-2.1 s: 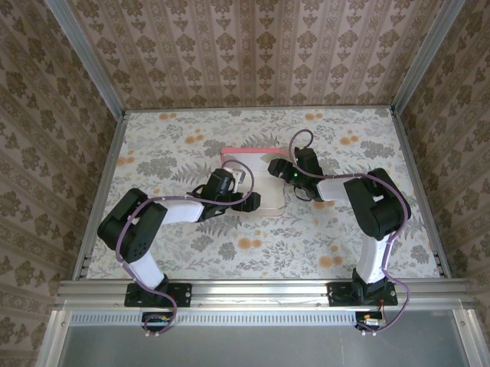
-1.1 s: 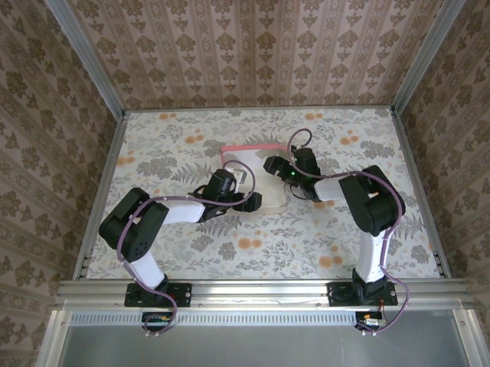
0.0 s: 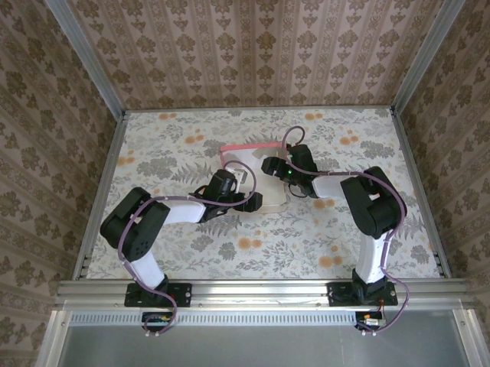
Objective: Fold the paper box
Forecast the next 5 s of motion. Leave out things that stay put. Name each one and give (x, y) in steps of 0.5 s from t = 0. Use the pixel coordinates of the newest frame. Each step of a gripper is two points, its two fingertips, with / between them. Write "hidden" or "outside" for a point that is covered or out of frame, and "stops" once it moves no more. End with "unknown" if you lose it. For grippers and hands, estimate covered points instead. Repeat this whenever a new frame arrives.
pink and white paper box: (254, 177) (254, 177) (255, 177) (255, 177) (255, 183) (251, 191) stops
robot's left gripper: (238, 195)/(259, 199) (239, 194)/(260, 199) (239, 194)/(260, 199) (239, 194)/(260, 199) (239, 201)/(261, 207) (239, 193)/(262, 200) (254, 181)/(274, 192) (264, 183)/(281, 196) (235, 169)/(256, 178) (234, 147)/(257, 157) (231, 148)/(254, 157)
robot's right gripper: (264, 165)/(279, 170) (265, 166)/(281, 171) (264, 160)/(278, 166) (262, 162)/(276, 168) (262, 164)/(276, 171) (261, 176)/(275, 181) (267, 179)/(285, 182) (277, 181)/(295, 182) (293, 162)/(312, 162) (284, 152)/(299, 152) (281, 148)/(293, 148)

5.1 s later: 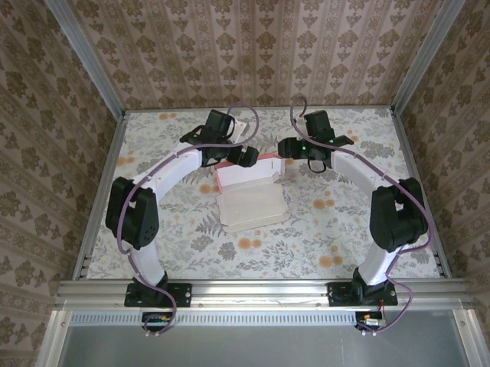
robot's left gripper: (230, 147)/(253, 157) (232, 146)/(253, 153) (232, 147)/(253, 155) (233, 152)/(254, 159) (233, 152)/(255, 159) (233, 152)/(255, 159) (235, 155)/(256, 161) (237, 158)/(257, 162) (239, 161)/(259, 164) stops
robot's right gripper: (281, 149)/(292, 148) (279, 152)/(289, 152) (280, 154)/(289, 153) (280, 154)/(286, 154) (280, 157)/(284, 156) (281, 159)/(282, 158) (277, 163)/(278, 163) (276, 167)/(277, 167) (275, 168)/(277, 167) (274, 170)/(278, 168) (278, 167)/(293, 164)

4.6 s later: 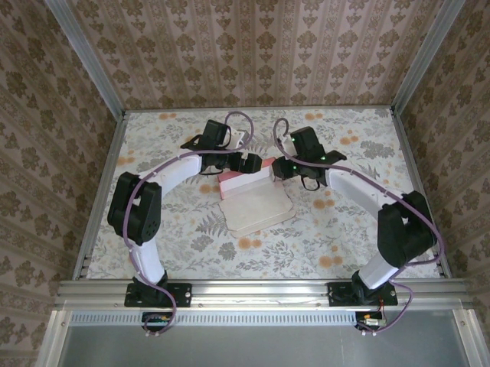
robot's right gripper: (275, 167)/(279, 166) (278, 168)/(295, 164) (292, 157)/(301, 155) (285, 155)/(292, 153) (279, 159)/(286, 157) (278, 161)/(280, 160) (277, 166)/(278, 166) (275, 171)/(276, 170) (274, 172)/(278, 171) (277, 165)/(283, 163) (284, 167)/(291, 165)

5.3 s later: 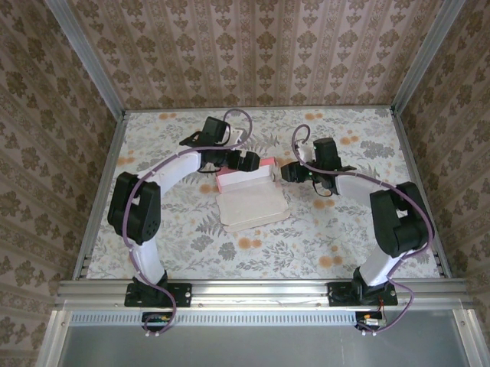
pink and white paper box: (250, 194) (248, 193) (245, 193) (242, 194) (240, 194) (240, 192) (240, 189) (239, 185) stops
robot's left gripper: (237, 161)/(257, 165) (239, 157)/(259, 159) (248, 154)/(261, 155) (251, 155)/(260, 155) (255, 156)/(261, 156) (254, 154)/(258, 153) (255, 152)/(258, 151) (255, 149)/(259, 147) stops
robot's right gripper: (281, 170)/(288, 168) (276, 172)/(283, 169) (270, 170)/(277, 167) (265, 174)/(270, 171) (261, 171)/(267, 167) (257, 171)/(262, 168) (254, 167)/(259, 164) (255, 164)/(260, 161) (254, 162)/(259, 159) stops

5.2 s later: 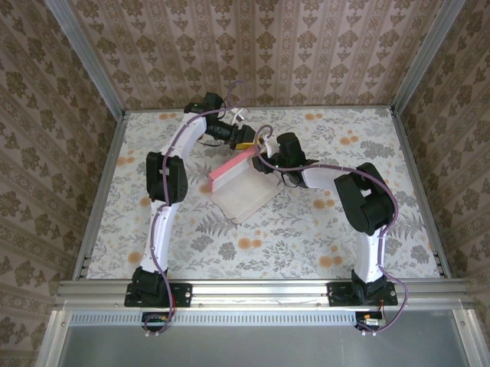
pink and white paper box: (243, 183) (241, 183) (241, 183) (245, 186) (255, 193) (262, 199) (262, 199) (262, 199) (261, 198) (262, 199) (261, 203)
robot's left gripper: (252, 147)/(259, 143) (242, 143)/(253, 141) (233, 140)/(248, 140) (228, 147)/(244, 150) (227, 152)/(243, 156) (250, 190)/(265, 203) (253, 217)/(273, 235) (256, 224)/(276, 241) (257, 224)/(277, 240) (257, 224)/(277, 240) (260, 194)/(281, 209)
robot's right gripper: (253, 159)/(259, 156) (258, 172)/(265, 170) (261, 190)/(268, 189) (263, 202)/(269, 201) (278, 221)/(284, 220) (299, 190)/(307, 190) (289, 161)/(298, 161) (285, 167)/(291, 166) (283, 168)/(283, 167) (283, 171)/(284, 171) (281, 172)/(282, 172)

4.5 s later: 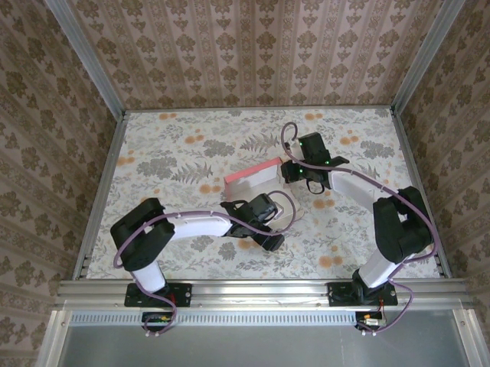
pink and white paper box: (262, 199) (261, 203) (261, 208) (261, 210) (261, 211) (261, 211) (258, 211) (258, 211) (257, 211) (256, 210) (252, 207)
robot's left gripper: (257, 224)/(277, 240) (260, 195)/(282, 210) (234, 163)/(255, 169) (249, 155)/(267, 158) (257, 158)/(272, 161) (258, 161)/(273, 163) (257, 161)/(271, 163) stops
robot's right gripper: (283, 171)/(283, 170) (281, 172)/(282, 172) (275, 175)/(276, 175) (273, 177)/(273, 177) (273, 177)/(274, 177) (273, 177)/(274, 177) (268, 180)/(272, 178) (277, 176)/(284, 172) (277, 178)/(282, 176) (267, 185)/(271, 183) (264, 179)/(268, 177)

